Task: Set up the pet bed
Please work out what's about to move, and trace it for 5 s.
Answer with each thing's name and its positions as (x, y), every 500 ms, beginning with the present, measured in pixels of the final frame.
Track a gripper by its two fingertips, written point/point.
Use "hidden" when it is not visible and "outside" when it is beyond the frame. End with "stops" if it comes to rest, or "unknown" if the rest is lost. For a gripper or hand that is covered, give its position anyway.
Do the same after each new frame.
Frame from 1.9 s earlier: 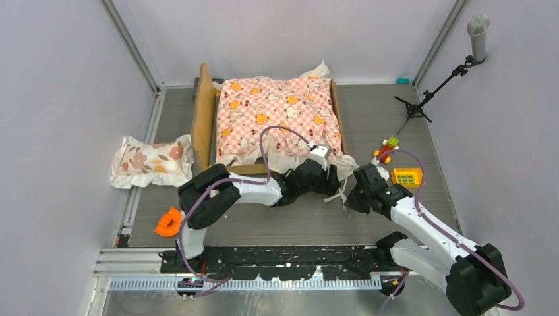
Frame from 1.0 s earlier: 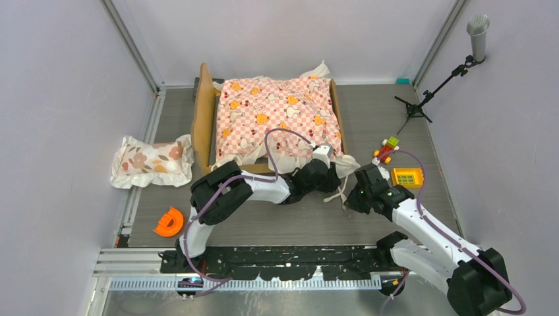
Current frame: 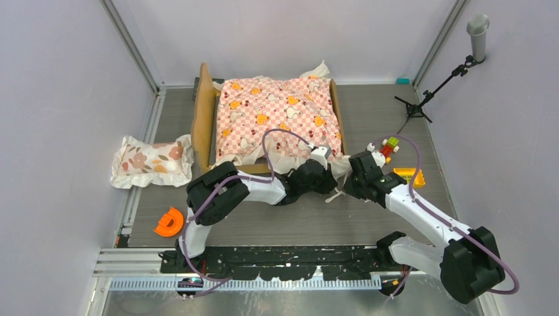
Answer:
robot's left gripper: (336, 183)/(337, 183) (335, 183)/(337, 184) (334, 184)/(335, 185) (333, 185)/(334, 186) (331, 186)/(334, 187) (325, 186)/(333, 189) (321, 182)/(325, 184) (312, 180)/(318, 182) (316, 176)/(323, 178) (321, 177)/(329, 180) (322, 179)/(330, 181)
robot's right gripper: (345, 189)/(345, 189) (342, 180)/(342, 180) (337, 178)/(337, 178) (334, 181)/(334, 181) stops

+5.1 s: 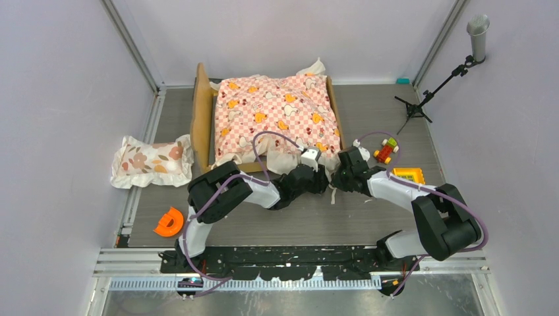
robot's right gripper: (331, 183)/(333, 184) (334, 181)/(340, 184) (336, 179)/(341, 181) (351, 178)/(351, 178) (342, 181)/(342, 181) (340, 182)/(340, 182) stops

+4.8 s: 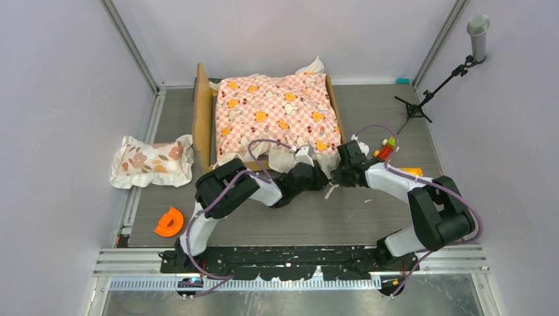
robot's right gripper: (336, 181)/(336, 181) (340, 171)/(345, 173) (343, 185)/(353, 190) (343, 177)/(350, 184) (339, 175)/(344, 180) (337, 177)/(341, 180) (337, 180)/(338, 180) (339, 182)/(339, 182) (337, 180)/(337, 180) (333, 182)/(333, 182) (330, 181)/(330, 181)

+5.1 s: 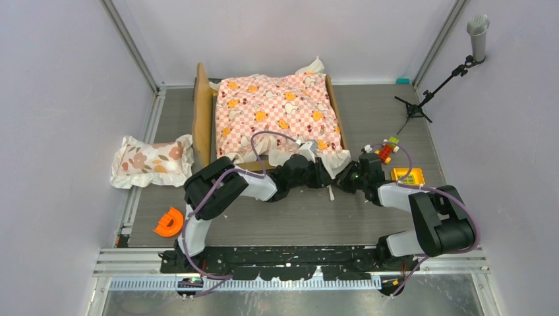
robot's left gripper: (333, 179)/(336, 180) (330, 180)/(334, 180) (324, 184)/(329, 185) (319, 186)/(325, 188) (310, 178)/(317, 178) (314, 174)/(320, 175) (312, 181)/(319, 181) (308, 179)/(313, 183) (311, 178)/(313, 186) (318, 184)/(318, 199) (317, 176)/(315, 190)

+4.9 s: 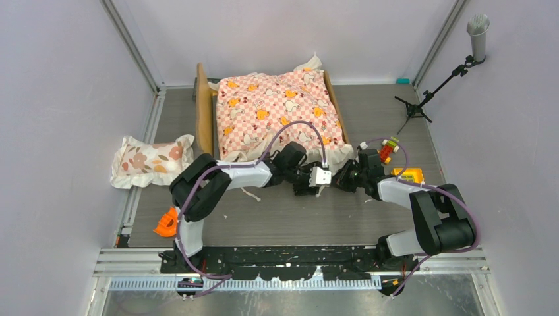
robot's left gripper: (317, 179)/(315, 193) (317, 174)/(315, 187) (324, 172)/(322, 185) (327, 176)/(325, 185) (325, 183)/(325, 184) (325, 184)/(325, 184) (329, 188)/(329, 188) (322, 186)/(322, 186) (317, 178)/(318, 181) (318, 172)/(319, 175) (324, 169)/(326, 180)
robot's right gripper: (328, 182)/(328, 182) (328, 182)/(328, 182) (328, 182)/(328, 182) (327, 182)/(327, 182) (327, 182)/(328, 182) (337, 174)/(343, 178) (340, 184)/(349, 189) (333, 187)/(340, 192) (327, 188)/(334, 192) (329, 187)/(329, 187) (333, 188)/(333, 188)

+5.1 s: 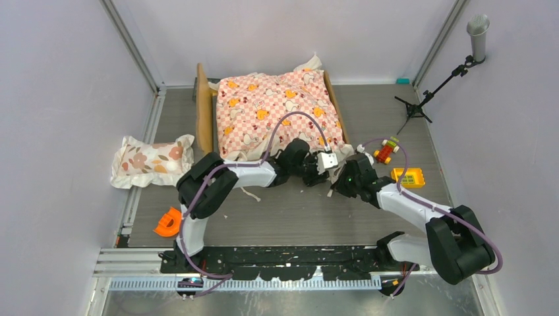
robot's left gripper: (324, 170)/(327, 181) (330, 175)/(330, 184) (332, 177)/(332, 182) (329, 182)/(329, 183) (324, 179)/(324, 180) (327, 178)/(327, 180) (327, 174)/(328, 178) (325, 172)/(328, 181) (308, 144)/(323, 156) (298, 147)/(305, 151) (243, 123)/(264, 121)
robot's right gripper: (333, 188)/(333, 188) (333, 188)/(333, 188) (331, 187)/(331, 187) (335, 187)/(335, 187) (342, 190)/(342, 190) (337, 185)/(344, 188) (347, 180)/(352, 183) (342, 173)/(348, 176) (337, 172)/(343, 175) (332, 171)/(340, 173) (332, 172)/(340, 173)

